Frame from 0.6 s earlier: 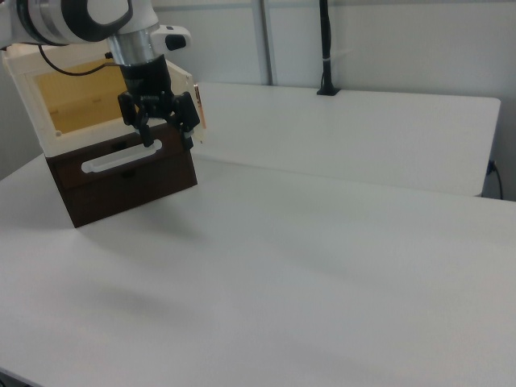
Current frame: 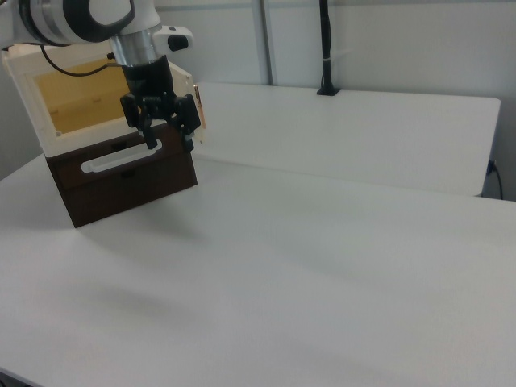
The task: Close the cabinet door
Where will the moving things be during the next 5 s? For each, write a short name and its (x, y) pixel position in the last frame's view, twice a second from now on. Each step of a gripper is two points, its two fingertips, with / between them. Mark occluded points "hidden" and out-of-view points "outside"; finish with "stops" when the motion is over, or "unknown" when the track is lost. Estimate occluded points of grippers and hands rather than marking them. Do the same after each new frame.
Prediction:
cream cabinet door with copper handle: (175, 94) (175, 94) (175, 94) (175, 94) (175, 94) (175, 94) (175, 94) (175, 94) (144, 98) (118, 101) (111, 98)
gripper: (191, 152)/(157, 149) (179, 154)/(172, 154) (187, 103)/(186, 103) (206, 60)/(206, 60) (184, 60)/(184, 60) (144, 65)/(144, 65) (164, 55)/(164, 55) (200, 65)/(199, 65) (173, 80)/(172, 80) (117, 72)/(117, 72) (82, 82)/(81, 82)

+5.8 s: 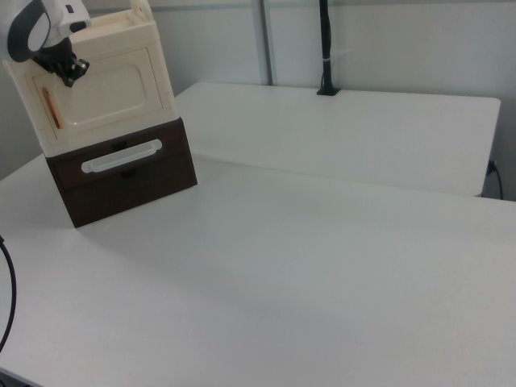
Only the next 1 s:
gripper: (71, 84)/(70, 84) (108, 107)/(107, 106) (165, 139)/(165, 139)

